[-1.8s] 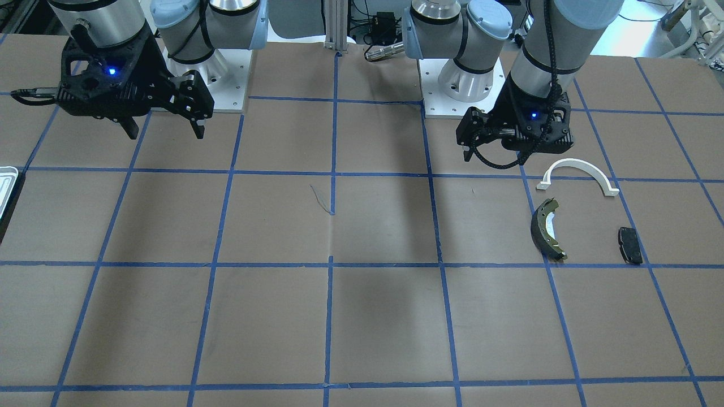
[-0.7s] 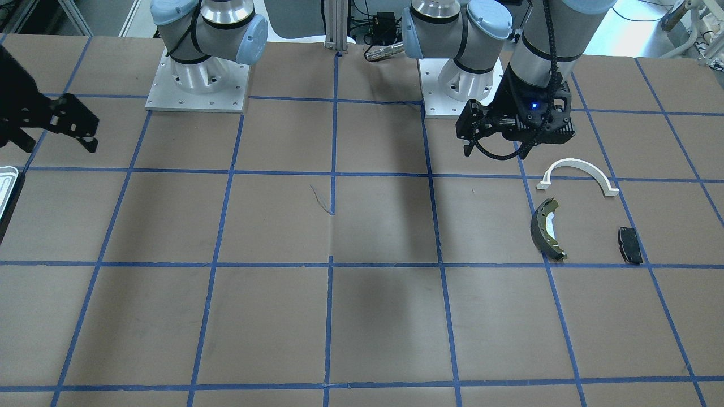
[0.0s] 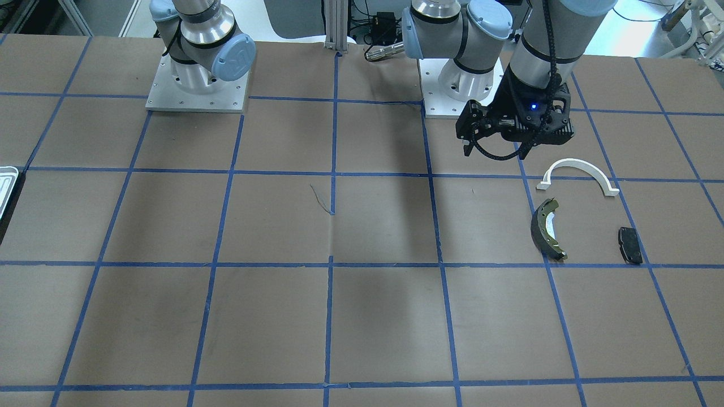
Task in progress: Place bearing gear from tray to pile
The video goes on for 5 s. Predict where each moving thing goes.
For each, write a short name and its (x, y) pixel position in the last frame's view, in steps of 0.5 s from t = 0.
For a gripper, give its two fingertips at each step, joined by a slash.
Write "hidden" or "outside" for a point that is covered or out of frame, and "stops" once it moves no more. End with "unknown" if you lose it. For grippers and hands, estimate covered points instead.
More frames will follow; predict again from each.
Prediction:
robot's right gripper: outside outside outside outside outside outside outside outside (149, 247)/(137, 246) (290, 239)/(280, 238) (352, 218)/(342, 218)

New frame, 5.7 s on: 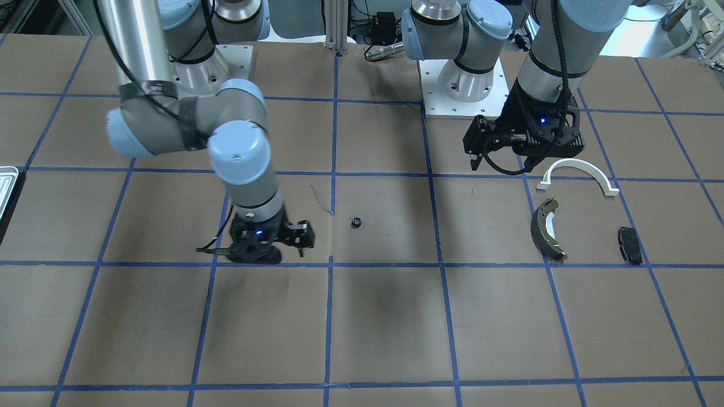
robot's left gripper: (522, 170)/(474, 168) (481, 185)/(436, 182) (423, 196)/(383, 192) (394, 208)/(356, 203) (383, 222)/(348, 217) (373, 224)/(346, 219) (370, 227)/(345, 223) (363, 227)/(352, 225) (370, 230)/(360, 229) (453, 247)/(441, 246) (565, 249)/(554, 249)
robot's right gripper: (299, 251)/(258, 250) (149, 267)/(101, 264) (30, 238)/outside outside outside outside outside outside outside outside (67, 243)/(55, 244)

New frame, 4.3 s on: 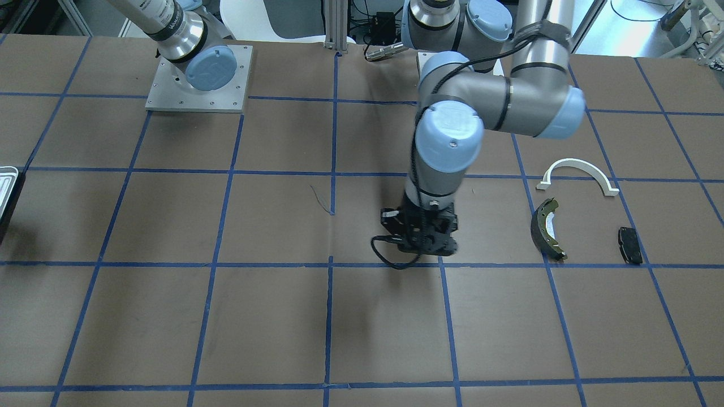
robot's left gripper: (415, 242)/(404, 241) (534, 252)/(523, 252) (597, 239)/(587, 239) (589, 234)/(580, 234) (574, 232)/(566, 232) (572, 232)/(562, 232) (584, 232)/(565, 232) (613, 241)/(572, 240) (545, 251)/(500, 251) (429, 234)/(386, 232) (384, 227)/(344, 225)
robot's right gripper: outside (30, 231)/(18, 232) (156, 255)/(145, 255) (296, 232)/(285, 232) (360, 217)/(349, 217) (359, 224)/(329, 227) (286, 217)/(236, 225) (209, 172)/(150, 182) (189, 158)/(127, 163) (189, 148)/(127, 147) (202, 141)/(143, 142)

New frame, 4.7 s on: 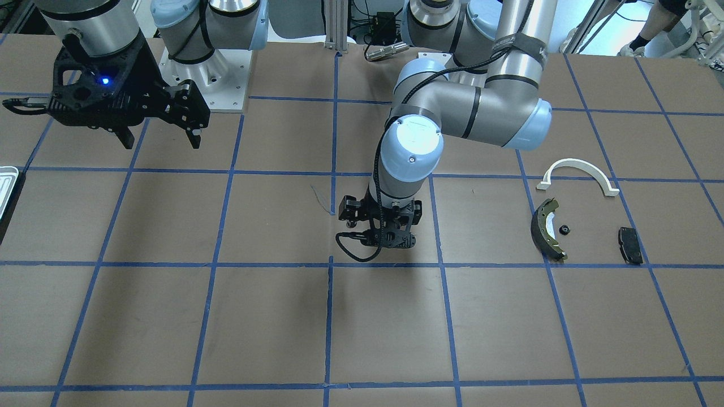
robot's left gripper: (396, 227)/(355, 224) (380, 228)/(342, 225) (371, 224)/(335, 221) (367, 224)/(337, 222) (364, 224)/(340, 223) (361, 224)/(344, 223) (365, 231)/(355, 230) (443, 247)/(432, 247) (574, 242)/(563, 242) (620, 225)/(610, 224) (601, 229)/(593, 228)

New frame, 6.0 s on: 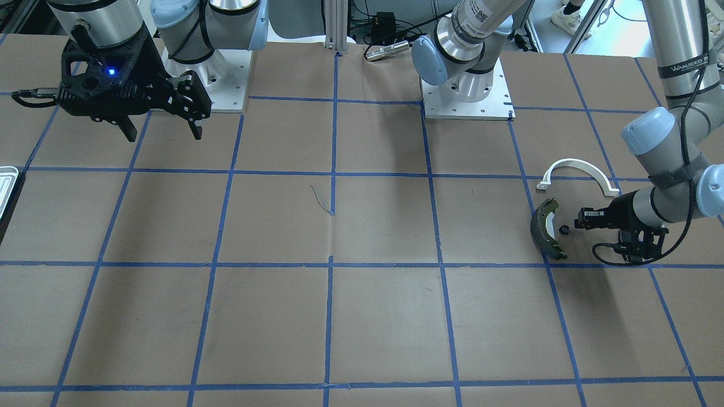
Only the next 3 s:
robot's left gripper: (583, 225)/(575, 224) (581, 228)/(573, 227) (585, 229)/(569, 227) (611, 231)/(576, 226) (622, 221)/(574, 217) (566, 194)/(511, 190) (514, 173)/(461, 164)

